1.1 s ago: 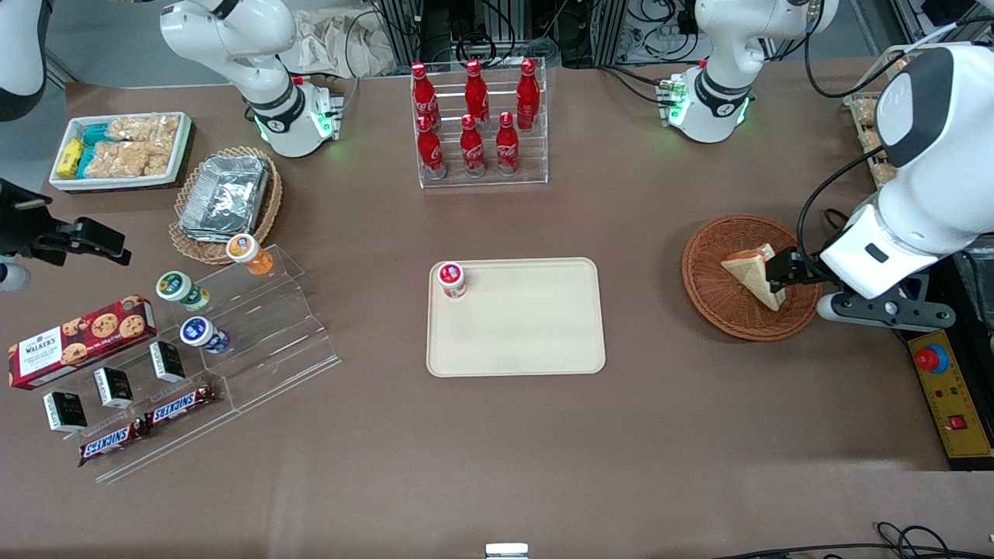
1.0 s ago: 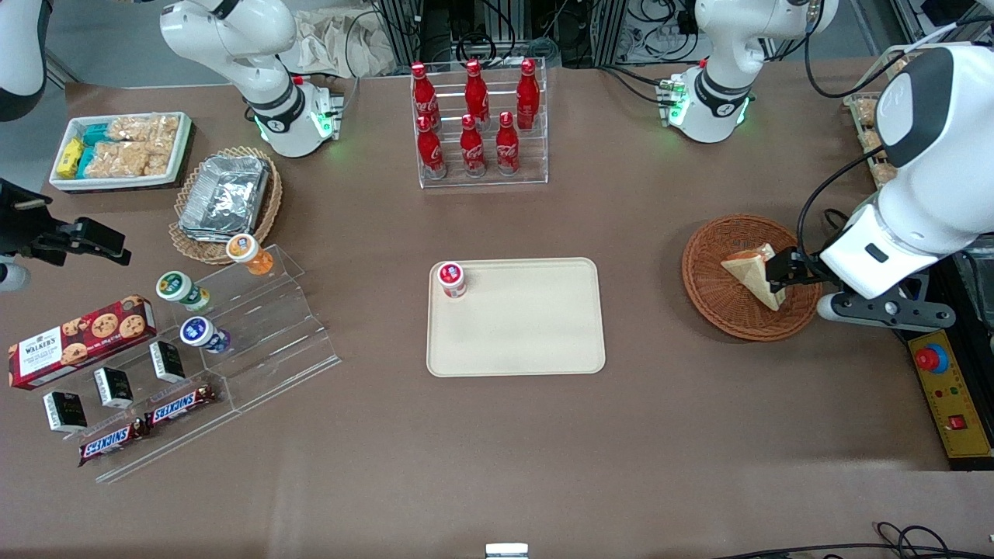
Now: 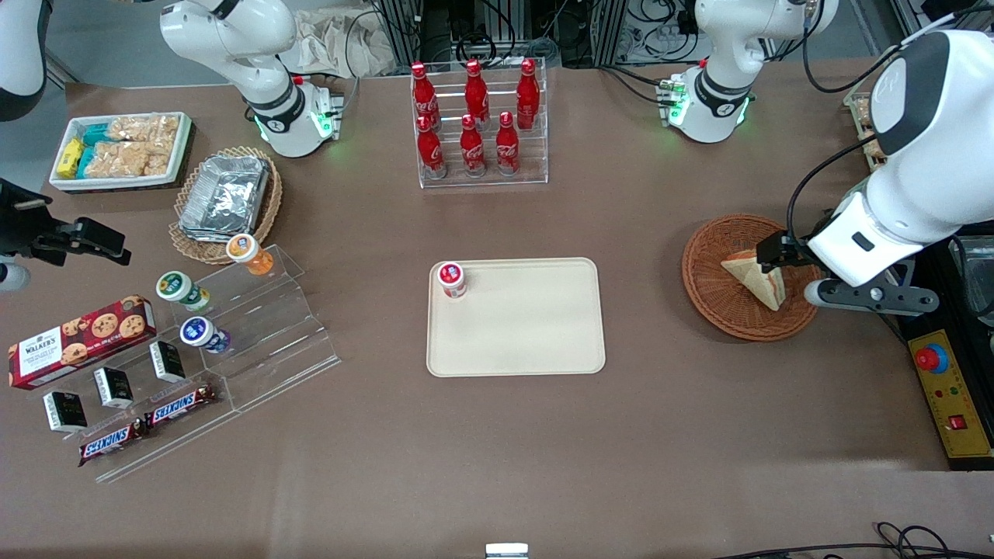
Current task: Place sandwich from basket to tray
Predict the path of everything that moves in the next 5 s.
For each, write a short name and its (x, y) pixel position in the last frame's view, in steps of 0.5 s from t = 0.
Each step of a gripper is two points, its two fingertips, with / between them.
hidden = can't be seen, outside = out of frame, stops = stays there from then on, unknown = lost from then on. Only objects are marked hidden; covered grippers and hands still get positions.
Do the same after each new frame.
triangular sandwich: (756, 275) (756, 275) (756, 275) (756, 275) (756, 275) (757, 275) (759, 276) (762, 278) (778, 271) (782, 273) (726, 290)
gripper: (764, 269)/(826, 274) (761, 249)/(822, 252) (754, 241)/(809, 233) (756, 245)/(797, 223) (767, 258)/(800, 233) (752, 272)/(780, 246) (742, 278)/(766, 253) (752, 278)/(763, 267) (768, 272)/(779, 260) (784, 267)/(796, 259) (701, 284)/(715, 280)

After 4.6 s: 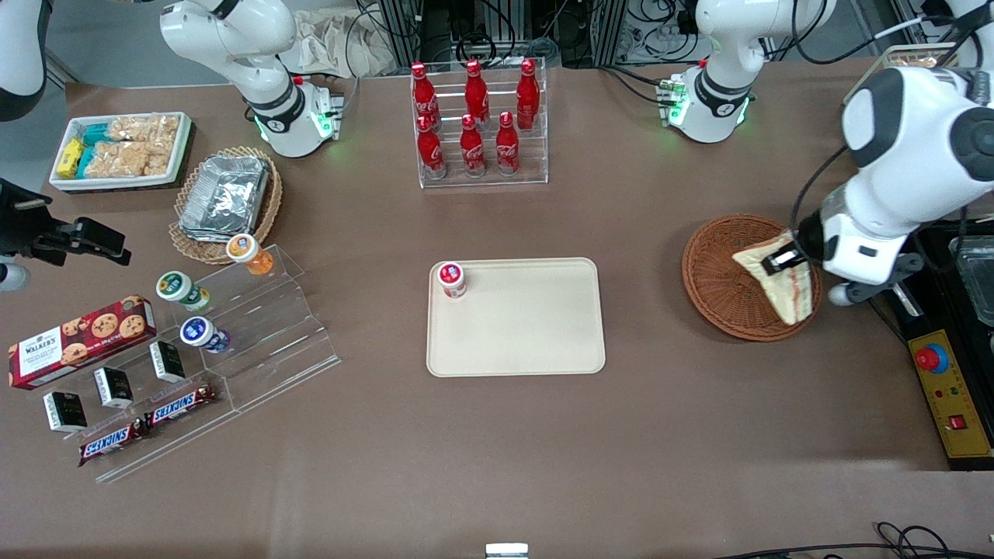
triangular sandwich: (780, 276) (705, 295) (631, 314) (598, 320) (587, 325) stops
gripper: (765, 272)/(778, 265) (683, 286)/(696, 283) (616, 297)/(629, 295) (590, 303)/(603, 303) (581, 313)/(596, 313) (570, 318)/(605, 318) (581, 320)/(628, 319) (643, 337)/(695, 330) (745, 338)/(801, 334) (838, 304)/(901, 301) (868, 276)/(932, 274)

